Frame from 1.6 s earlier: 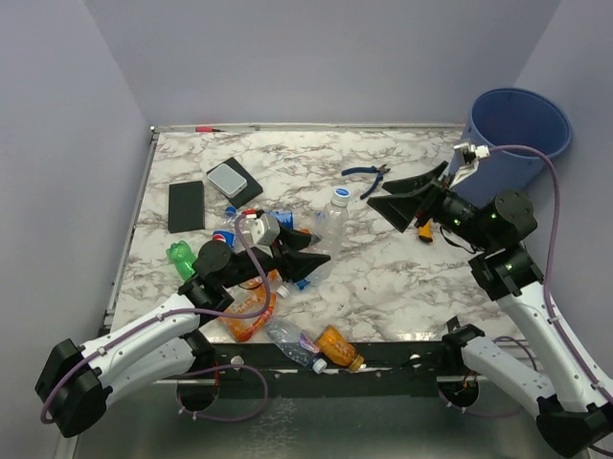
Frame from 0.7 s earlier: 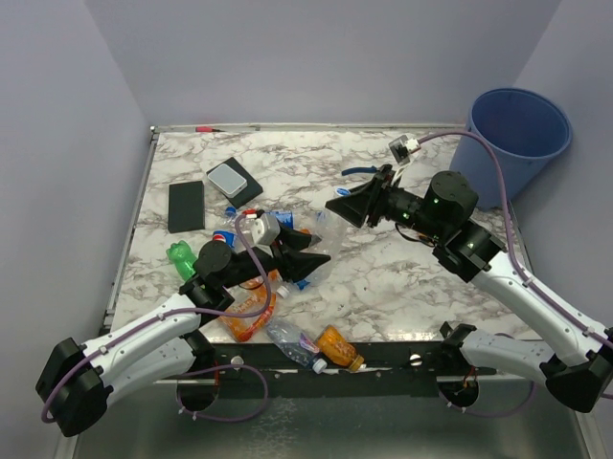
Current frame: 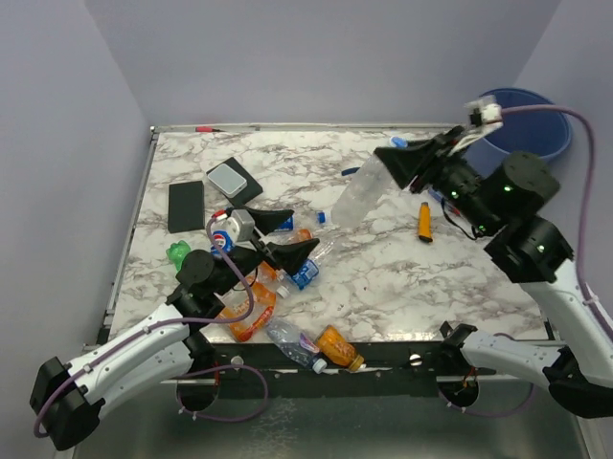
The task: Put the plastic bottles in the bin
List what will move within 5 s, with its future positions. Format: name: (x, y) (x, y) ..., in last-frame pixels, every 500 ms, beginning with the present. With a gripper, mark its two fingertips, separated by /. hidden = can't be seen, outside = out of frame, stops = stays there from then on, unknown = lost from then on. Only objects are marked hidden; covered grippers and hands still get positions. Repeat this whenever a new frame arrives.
robot's left gripper: (294, 211)/(318, 238) (264, 202)/(296, 216) (244, 203)/(279, 209) (244, 203)/(279, 209) (245, 203)/(281, 210) (247, 204)/(282, 210) (255, 203)/(291, 210) (298, 236)/(326, 259) (324, 290)/(337, 326) (332, 317)/(328, 355) (339, 317)/(331, 349)
robot's right gripper: (379, 148)/(389, 144) (491, 37)/(507, 41) (560, 41)/(571, 49) (519, 91)/(529, 97) (501, 113)/(516, 121) (500, 81)/(532, 102) (392, 146)/(416, 150) (369, 253)/(388, 257) (372, 262)/(390, 267) (385, 248)/(403, 252) (390, 251)/(409, 256)

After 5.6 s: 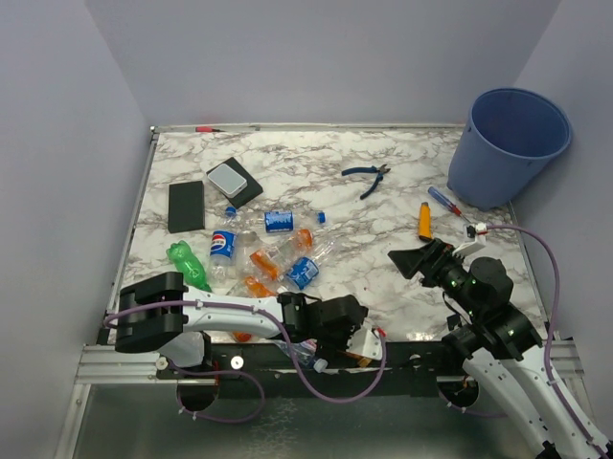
small orange juice bottle: (347, 347) (352, 347) (358, 346) (364, 344) (350, 296) (331, 238) (325, 229) stops
robot's left gripper: (349, 320)/(341, 351) (358, 319)/(349, 355) (364, 326)/(350, 358) (359, 325)/(350, 347) (350, 284)/(357, 308) (329, 216)/(339, 230) (330, 228)/(337, 244) (329, 228)/(336, 244) (326, 224)/(336, 248) (336, 238)/(342, 258) (337, 242)/(342, 258)
robot's right gripper: (390, 252)/(409, 257) (390, 252)/(409, 257) (390, 252)/(409, 257) (391, 252)/(410, 257) (404, 231)/(429, 233) (375, 231)/(389, 223) (328, 224)/(342, 208) (319, 218)/(329, 206) (323, 216)/(328, 210) (322, 218)/(328, 211) (319, 224)/(325, 216)

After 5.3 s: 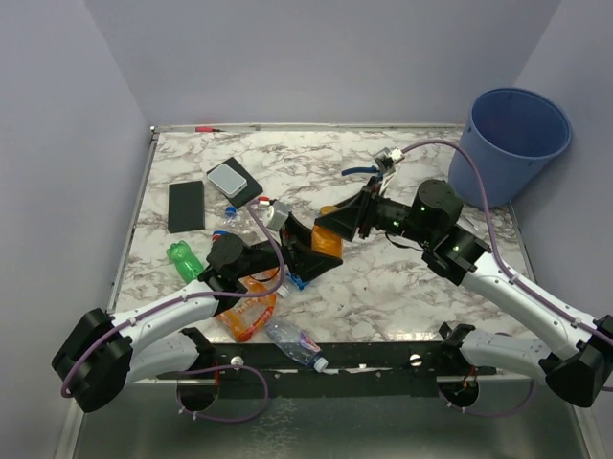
small orange juice bottle: (327, 235) hidden hidden hidden (498, 139) (492, 135) (483, 130) stops
robot's left gripper: (337, 242)/(342, 258) (327, 230)/(338, 256) (286, 205)/(310, 225) (281, 207)/(307, 223) (283, 209)/(310, 224) (280, 209)/(309, 222) (267, 205)/(301, 211) (308, 247)/(334, 272) (314, 247)/(334, 270) (318, 255)/(329, 267) (328, 215)/(341, 230)
robot's right gripper: (315, 221)/(323, 213) (330, 196)/(339, 190) (528, 37)/(549, 47) (532, 63)/(546, 72) (518, 93)/(540, 106) (501, 68)/(528, 89) (369, 161)/(393, 162) (397, 232)/(417, 238) (408, 234)/(427, 241) (417, 232)/(436, 239) (406, 217)/(425, 224)

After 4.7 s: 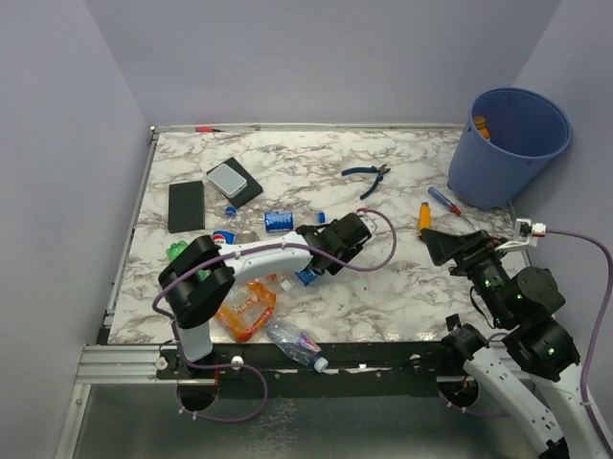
blue-label bottle with white cap: (316, 268) (309, 261) (312, 262) (322, 284) (323, 294) (322, 293) (346, 261) (378, 226) (387, 230) (369, 236) (360, 243)
robot's left gripper: (322, 249)/(334, 261) (315, 234)/(324, 252) (332, 262)/(329, 274) (346, 299)/(339, 307) (342, 301)/(333, 308) (340, 302)/(330, 309) (339, 283)/(332, 308) (320, 248)/(343, 286) (364, 222)/(377, 250) (378, 237)/(383, 259) (369, 248)/(373, 264)
robot's right gripper: (424, 227)/(443, 233) (378, 223)/(396, 229) (337, 237)/(347, 239) (324, 253)/(333, 252) (296, 269)/(307, 261) (289, 278)/(295, 273) (310, 234)/(318, 228) (386, 190)/(398, 185) (381, 197)/(392, 192) (361, 201)/(370, 195) (363, 198)/(380, 185)

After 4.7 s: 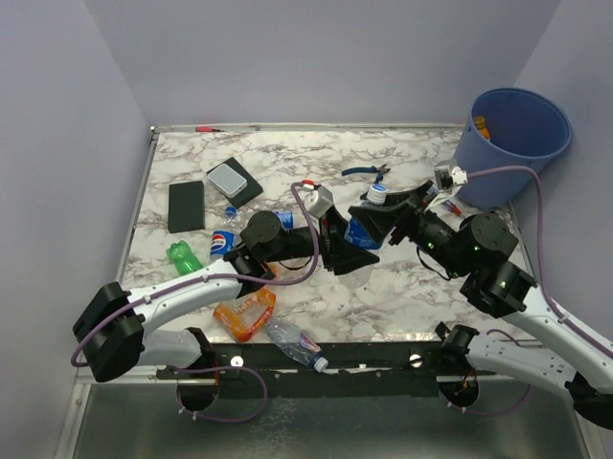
blue-label bottle with white cap: (361, 239) (358, 244) (352, 246) (383, 194) hidden (549, 107) hidden hidden (525, 152) stops
robot's left gripper: (375, 241)/(379, 257) (367, 247)/(372, 263) (362, 247)/(368, 264) (340, 227)/(356, 255) (318, 212)/(341, 235) (312, 210)/(337, 232) (313, 210)/(338, 232) (310, 210)/(337, 230) (297, 202)/(332, 217) (288, 231)/(310, 256) (280, 240)/(298, 264)
robot's right gripper: (352, 205)/(367, 194) (361, 193)/(379, 181) (348, 208)/(359, 204) (392, 151)/(403, 150) (561, 35)/(575, 43) (554, 91)/(564, 97) (507, 105)/(531, 119) (505, 61)/(537, 83) (394, 169)/(416, 176) (392, 226)/(411, 233) (393, 234)/(413, 240)

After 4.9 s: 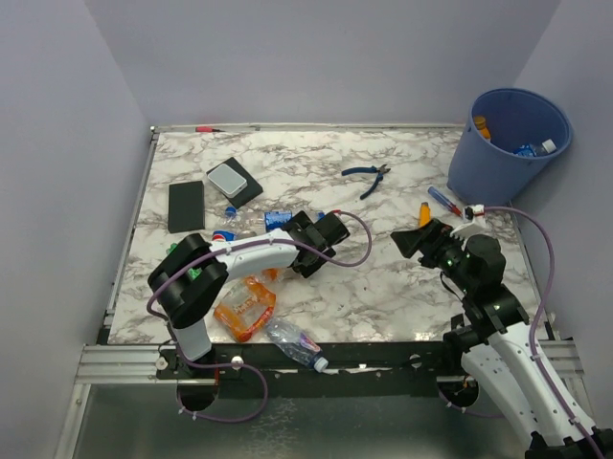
slim clear bottle with orange label: (289, 256) (297, 256) (317, 226) (327, 238) (332, 246) (330, 245) (328, 244) (371, 202) (463, 136) (463, 81) (544, 85)
robot's left gripper: (280, 237)/(300, 263) (284, 241)/(297, 258) (312, 208)/(331, 224) (339, 232)/(349, 253) (336, 231)/(345, 253) (334, 231)/(343, 253) (331, 228)/(343, 253) (325, 222)/(342, 254) (303, 210)/(329, 234) (297, 209)/(325, 231) (296, 210)/(324, 230)
robot's right gripper: (393, 233)/(413, 240) (394, 234)/(415, 241) (398, 220)/(419, 220) (381, 213)/(389, 202) (346, 219)/(353, 205) (329, 214)/(336, 207) (334, 212)/(336, 211) (361, 187)/(366, 184) (497, 102)/(510, 102) (476, 42)/(488, 44) (591, 43)/(600, 50)

